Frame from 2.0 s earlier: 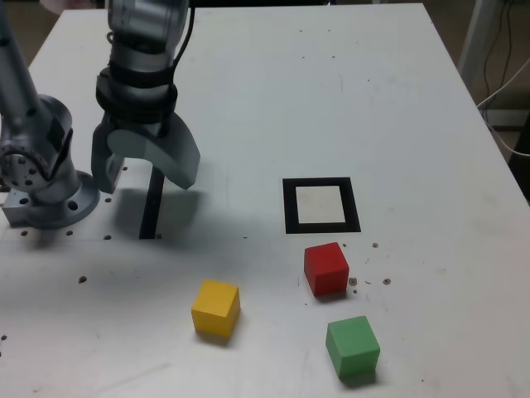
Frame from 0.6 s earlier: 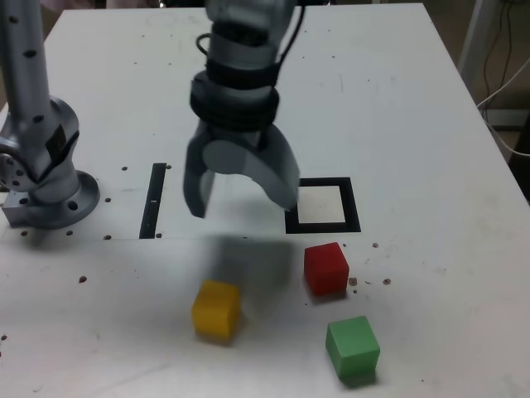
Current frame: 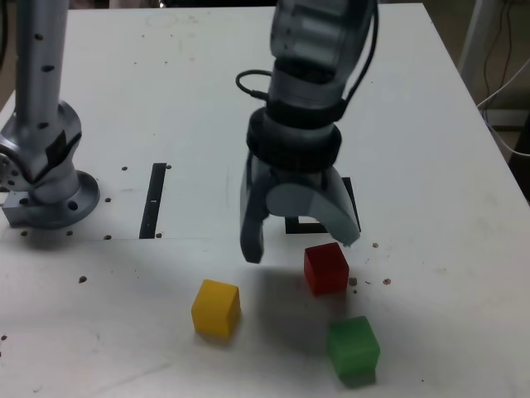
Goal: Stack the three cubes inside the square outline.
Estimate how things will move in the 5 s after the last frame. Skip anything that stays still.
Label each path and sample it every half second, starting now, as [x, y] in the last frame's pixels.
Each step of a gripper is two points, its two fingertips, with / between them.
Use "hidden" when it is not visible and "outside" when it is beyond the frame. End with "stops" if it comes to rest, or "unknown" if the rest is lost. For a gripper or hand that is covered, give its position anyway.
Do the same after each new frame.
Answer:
red cube: [326, 269] [326, 269] [326, 269] [327, 270] [323, 264] [304, 220] [303, 185] [315, 188] [320, 193] stops
gripper: [339, 258]/[257, 247] [348, 273]/[272, 265] [358, 283]/[293, 276] [334, 286]/[308, 284] [333, 283]/[307, 281] [315, 234]/[289, 231] [313, 193]/[289, 189] [326, 206]/[303, 202] [369, 212]/[300, 200] [366, 205]/[296, 195] [344, 176]/[270, 169]

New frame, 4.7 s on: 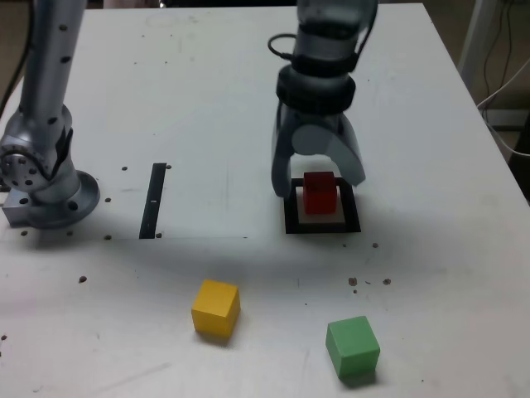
yellow cube: [216, 308] [216, 308] [216, 308] [216, 308] [216, 308] [216, 308] [216, 308] [216, 309] [226, 282] [243, 236] [281, 191]
gripper: [359, 195]/[288, 186] [338, 181]/[262, 172] [327, 198]/[246, 186] [267, 230]/[182, 209] [243, 277]/[157, 249] [263, 323]/[180, 293] [255, 337]/[189, 313] [221, 331]/[196, 322] [220, 330]/[195, 321] [238, 271]/[213, 263] [291, 210]/[266, 205]

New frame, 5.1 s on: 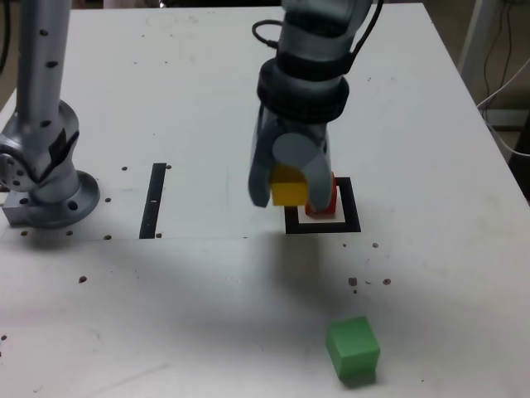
yellow cube: [290, 182] [302, 168] [315, 169] [324, 172] [323, 172] hidden hidden hidden hidden [323, 172] [323, 172]
gripper: [297, 203]/[273, 199] [310, 188]/[287, 185] [321, 187]/[298, 184] [375, 191]/[304, 182] [370, 184]/[299, 175] [365, 160]/[285, 153] [382, 243]/[294, 214] [395, 322]/[315, 259] [384, 365]/[323, 284] [367, 396]/[317, 318] [359, 379]/[330, 336]

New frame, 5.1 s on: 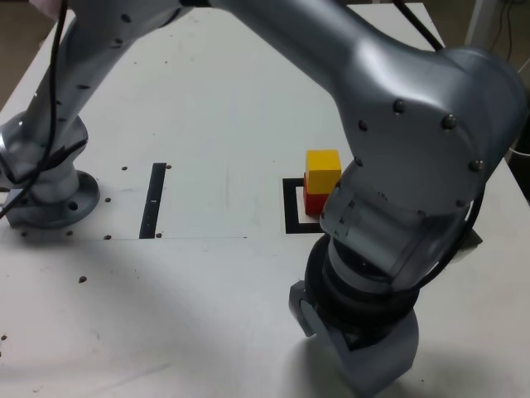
green cube: hidden [345, 338] [330, 288] [323, 210] [316, 137] [314, 128] [326, 140] [329, 145] stops
gripper: [353, 361]/[334, 333] [352, 351]/[334, 326] [339, 331]/[320, 308] [347, 208]/[320, 198] [320, 130]/[294, 128] [322, 134]/[297, 133] [335, 148]/[311, 146] [378, 149]/[306, 142] [372, 136]/[297, 129] [293, 111]/[215, 100] [218, 148]/[143, 137]

